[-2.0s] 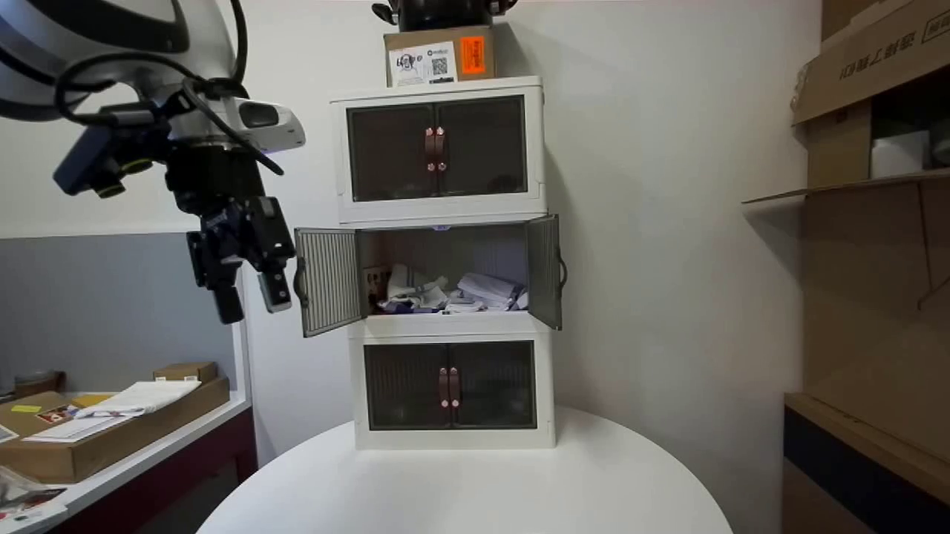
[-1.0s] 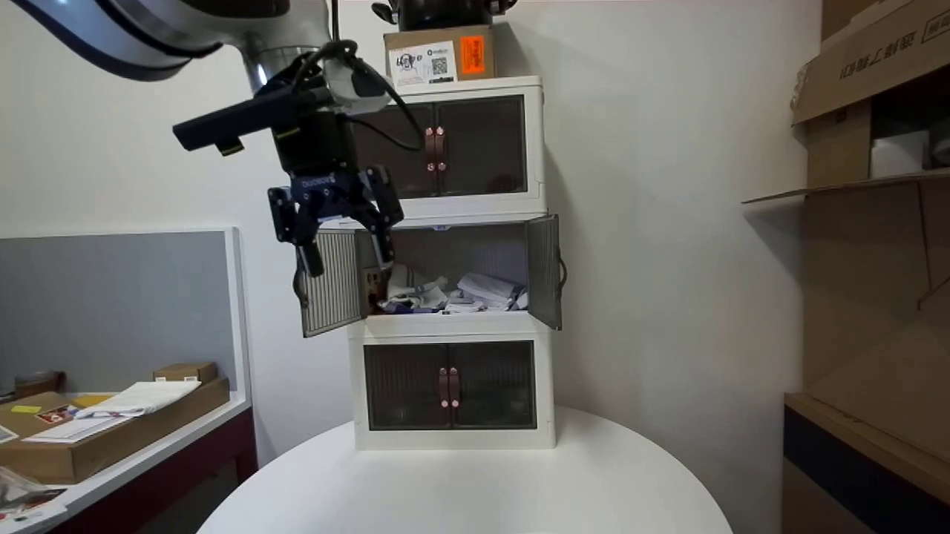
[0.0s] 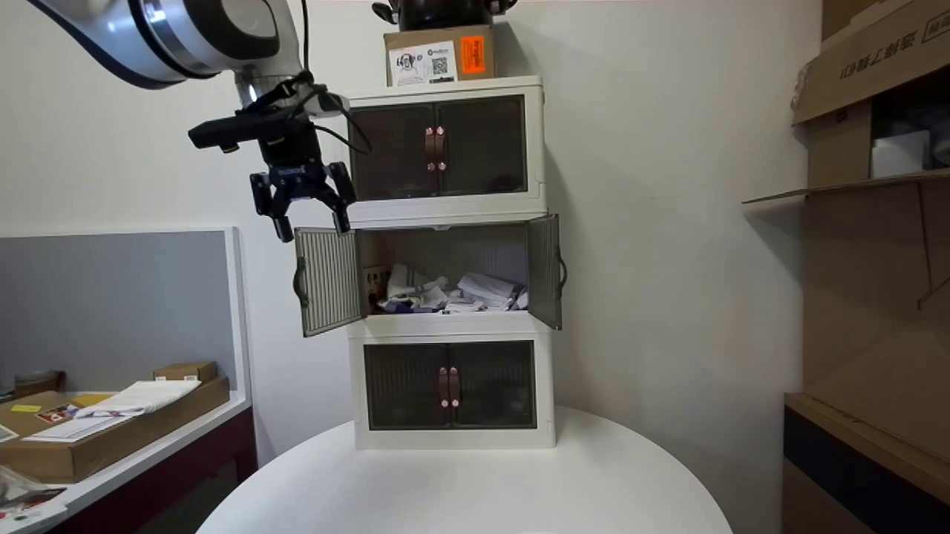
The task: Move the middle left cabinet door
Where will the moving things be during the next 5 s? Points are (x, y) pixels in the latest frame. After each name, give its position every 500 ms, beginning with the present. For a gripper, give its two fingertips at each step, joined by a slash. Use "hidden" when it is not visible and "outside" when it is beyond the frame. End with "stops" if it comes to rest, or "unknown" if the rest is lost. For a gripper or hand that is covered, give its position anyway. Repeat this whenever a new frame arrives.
translucent gray cabinet door: (330, 280) (331, 280) (332, 280) (335, 280) (344, 280) (376, 277) (390, 275) (399, 273) stops
gripper: (345, 236)/(294, 242) (320, 230)/(276, 234) (324, 223)/(285, 230) (361, 246)/(327, 258) (376, 242)/(343, 255) (398, 228)/(366, 243) (440, 207)/(411, 226) (422, 240)/(390, 246) (399, 261)/(358, 261) (425, 275)/(384, 282) (428, 273)/(389, 280)

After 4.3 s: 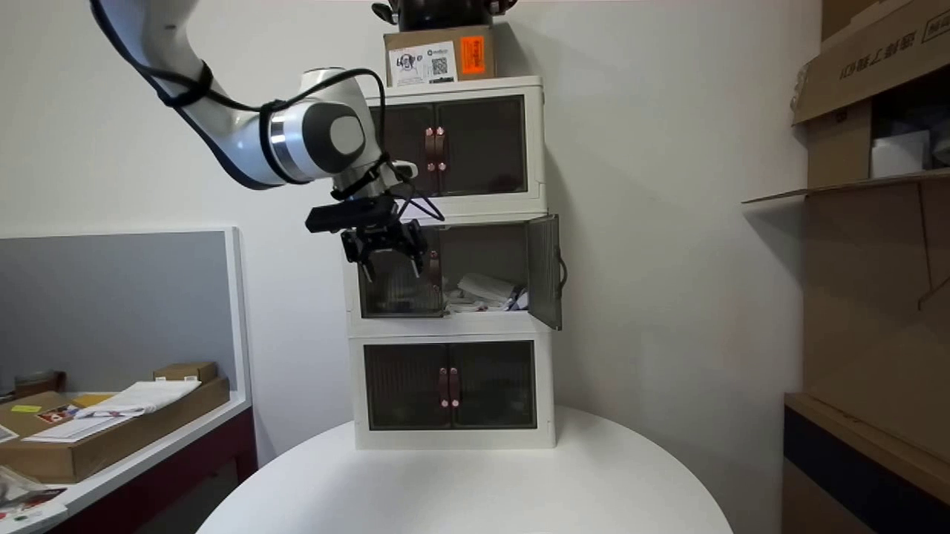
gripper: (418, 275)/(376, 279) (429, 274)/(389, 281) (427, 270)/(390, 276) (428, 271)/(392, 276) (425, 286)/(386, 292) (423, 283)/(383, 288) (424, 300)/(384, 306) (428, 297)/(392, 303) (426, 300)/(393, 307) (427, 300)/(393, 307) (444, 312)/(408, 320)

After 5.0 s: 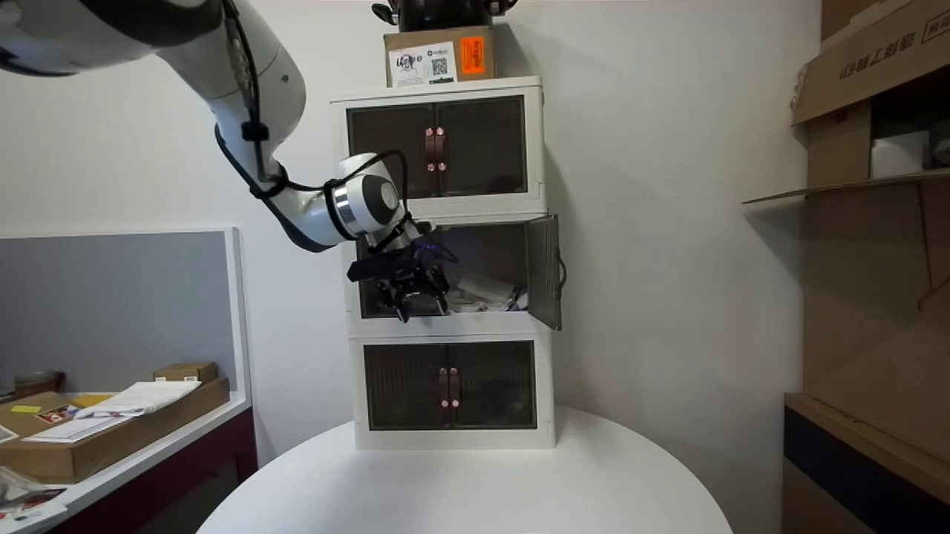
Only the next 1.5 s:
gripper: (444, 312)/(408, 320) (440, 309)/(397, 315) (450, 281)/(396, 290) (446, 269)/(388, 278)

